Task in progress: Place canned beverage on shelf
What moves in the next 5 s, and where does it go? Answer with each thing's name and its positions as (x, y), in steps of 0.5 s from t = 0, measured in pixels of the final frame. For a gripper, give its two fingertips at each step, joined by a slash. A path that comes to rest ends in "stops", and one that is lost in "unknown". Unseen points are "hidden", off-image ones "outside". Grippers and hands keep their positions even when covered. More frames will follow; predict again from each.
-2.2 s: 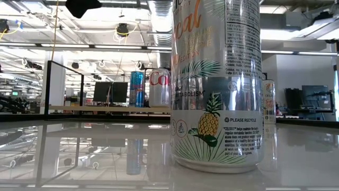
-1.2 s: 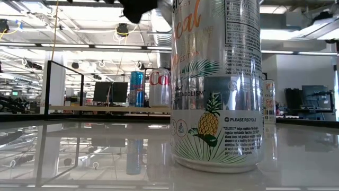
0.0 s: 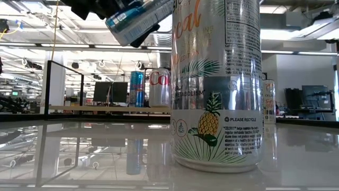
blue and silver Red Bull can: (146, 18) (140, 25) (148, 25) (145, 15) (141, 7) (136, 2) (133, 0) (132, 0) (132, 0) (135, 15) (136, 22)
robot's left gripper: (157, 23)/outside (148, 26)/(135, 7) (157, 33)/(147, 24) (152, 11)/(149, 1) (151, 5)/outside outside outside outside outside outside (141, 7)/outside
robot's right gripper: outside/(166, 5) outside/(167, 7) (238, 22)/(230, 32) (236, 16)/(229, 35) (191, 29)/(194, 45) (144, 10)/(154, 30) outside/(133, 9) outside/(132, 10) outside/(131, 11) (124, 28)/(133, 39) (125, 32)/(134, 43)

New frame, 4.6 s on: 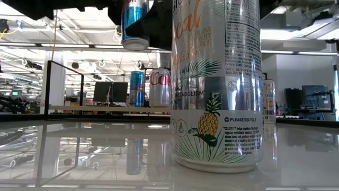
blue and silver Red Bull can: (135, 19) (137, 22) (138, 28) (139, 30) (139, 32) (133, 46) (131, 64) (133, 77) (134, 85) stops
robot's left gripper: outside (141, 10)/outside (143, 12)/outside (146, 18)/outside (145, 13)/outside (140, 28)/(140, 19) (136, 49)/(140, 44) (137, 62)/(141, 58) (139, 71)/(143, 68) (139, 72)/(143, 69) (138, 74)/(143, 71)
robot's right gripper: (125, 32)/(134, 42) (126, 34)/(135, 44) (129, 44)/(139, 52) (130, 47)/(139, 54) (130, 47)/(139, 54) (144, 54)/(156, 62) (192, 49)/(198, 55) (197, 52)/(204, 60) stops

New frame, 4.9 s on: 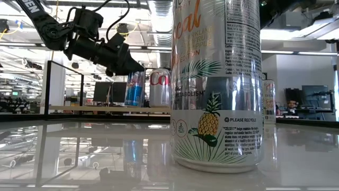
robot's left gripper: (139, 74)/(143, 71) (138, 76)/(142, 74) (136, 71)/(140, 68) (136, 71)/(140, 69) (136, 73)/(141, 69) (136, 77)/(141, 73) (137, 74)/(142, 71) (132, 52)/(138, 48) (122, 12)/outside outside outside
robot's right gripper: (197, 51)/(204, 60) (197, 51)/(204, 60) (197, 51)/(204, 60) (197, 50)/(204, 60) (197, 50)/(204, 60) (197, 51)/(204, 61) (197, 51)/(204, 61) (197, 50)/(204, 61) (197, 18)/(203, 38) outside outside

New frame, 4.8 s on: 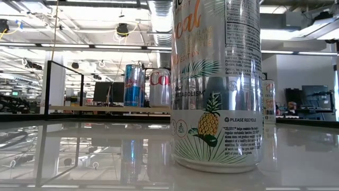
white Celsius pineapple can: (217, 73) (217, 73) (217, 73) (217, 73) (217, 73) (217, 73) (217, 73) (217, 73) (189, 71) (155, 70) (141, 71)
robot's right gripper: outside outside outside outside outside outside outside outside (214, 83)/(214, 83) (162, 96)/(162, 97) (158, 79)/(158, 80)

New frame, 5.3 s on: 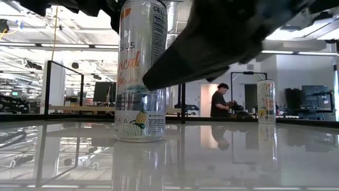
white Celsius pineapple can: (141, 71) (138, 73) (136, 72) (128, 61) (108, 47) (111, 61) (113, 75) (114, 86) stops
robot's left gripper: (159, 8)/outside (158, 38)/(139, 17) (156, 37)/(138, 19) (142, 25)/(133, 12) (113, 25)/(113, 19) (112, 47)/(115, 45) (118, 64)/(120, 60) (119, 73)/(121, 70) (117, 75)/(121, 70) (118, 72)/(122, 67) (124, 44)/(126, 34)
robot's right gripper: (138, 82)/(138, 82) (131, 138)/(131, 138) (131, 136)/(131, 136) (150, 131)/(150, 131) (149, 130)/(150, 130) (148, 130)/(148, 130) (148, 137)/(149, 137) (146, 136)/(147, 136) (146, 136)/(147, 136) (146, 136)/(147, 136) (148, 124)/(148, 124)

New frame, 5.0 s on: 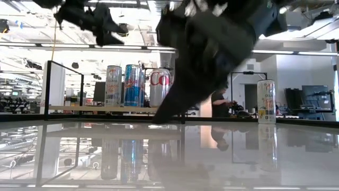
white Celsius pineapple can: (266, 102) (266, 102) (266, 102) (266, 102) (266, 102) (263, 101) (230, 61) (183, 37) (135, 19) (128, 24) (122, 23)
robot's left gripper: (124, 44)/(126, 34) (126, 18)/(120, 0) (127, 16)/outside (126, 18)/(118, 3) (124, 22)/(116, 7) (124, 22)/(116, 6) (121, 11)/outside outside (137, 9)/outside (130, 21)/(136, 10) (129, 24)/(135, 19)
robot's right gripper: (148, 124)/(148, 124) (207, 48)/(207, 48) (244, 53)/(246, 53) (256, 66)/(271, 61) (257, 86)/(277, 81) (256, 90)/(269, 88) (229, 53)/(238, 60) outside outside (130, 0)/(144, 12) outside/(137, 7)

